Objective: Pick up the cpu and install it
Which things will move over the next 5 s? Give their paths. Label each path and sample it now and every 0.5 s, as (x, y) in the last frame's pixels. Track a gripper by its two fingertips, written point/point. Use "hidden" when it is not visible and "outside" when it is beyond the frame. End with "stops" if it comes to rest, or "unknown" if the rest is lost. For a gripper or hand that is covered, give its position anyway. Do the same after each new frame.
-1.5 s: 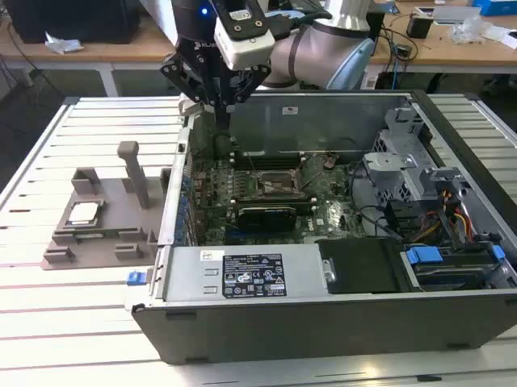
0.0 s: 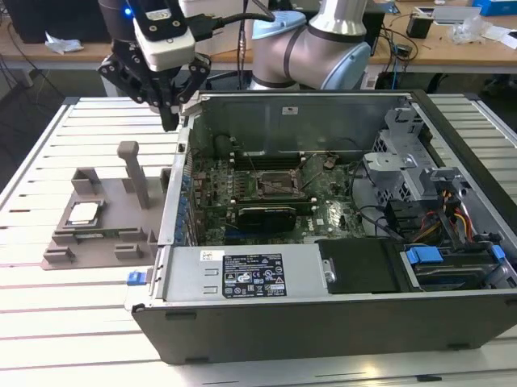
gripper: (173, 127)/(173, 127) (159, 127)/(159, 127) (149, 127)/(149, 127) (140, 128)/(140, 128) (127, 128)/(127, 128) (116, 128)/(115, 128) (107, 128)/(106, 128) (101, 128)/(101, 128) (94, 128)/(94, 128) (89, 128)/(88, 128) (82, 128)/(82, 128)

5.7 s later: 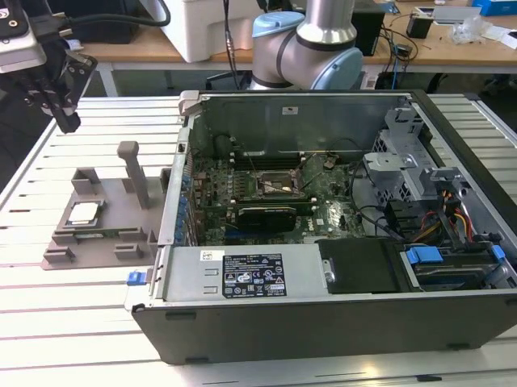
gripper: (74, 129)/(73, 128) (65, 129)/(64, 129) (53, 129)/(53, 129) (45, 129)/(44, 129) (38, 129)/(37, 129) (28, 129)/(28, 129) (20, 129)/(20, 129) (12, 130)/(11, 130) stops

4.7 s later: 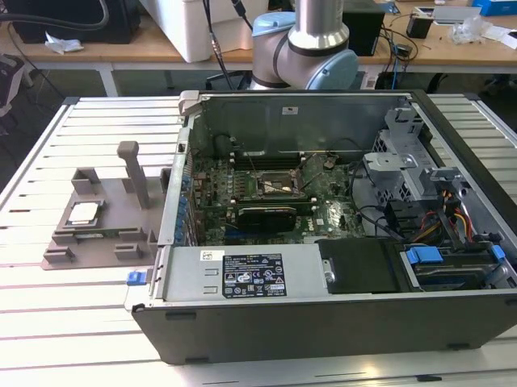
gripper: (10, 130)/(10, 130) (14, 130)/(5, 130) (25, 129)/outside (28, 128)/outside (31, 134)/outside (34, 138)/outside (35, 141)/outside (38, 146)/(1, 145) (40, 149)/(4, 148) (43, 154)/(7, 153) (45, 157)/(9, 156)

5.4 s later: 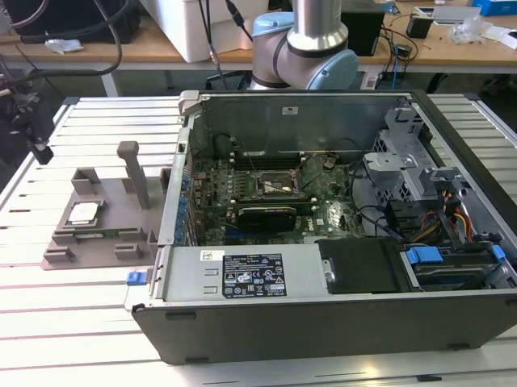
gripper: (47, 160)/(12, 160) (49, 164)/(14, 163) (50, 167)/(16, 167) (52, 171)/(18, 170) (54, 173)/(20, 173) (55, 176)/(22, 175) (57, 178)/(23, 177) (58, 181)/(26, 180) (61, 185)/(29, 185) (62, 187)/(30, 187) (64, 190)/(32, 189)

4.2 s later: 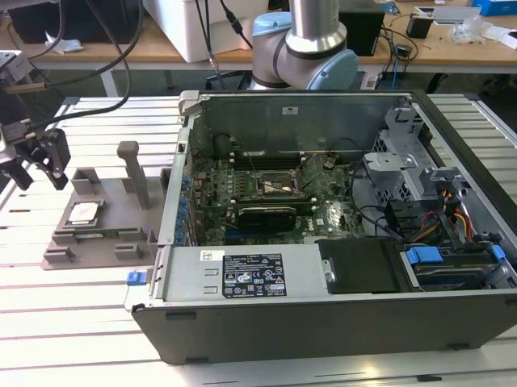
gripper: (62, 186)/(29, 186) (63, 188)/(31, 188) (65, 191)/(33, 191) (66, 193)/(34, 192) (67, 195)/(36, 194) (69, 197)/(37, 196) (70, 199)/(39, 199) (72, 201)/(41, 201) (73, 203)/(42, 203) (75, 206)/(44, 205) (76, 208)/(46, 207)

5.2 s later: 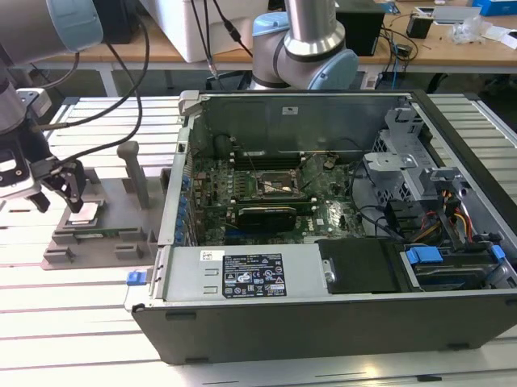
gripper: (77, 209)/(47, 208) (78, 211)/(48, 210) (82, 213)/(53, 212) (86, 211)/(57, 211) (89, 209)/(60, 210) (92, 207)/(63, 209) (95, 209)/(66, 212) (97, 211)/(68, 213) stops

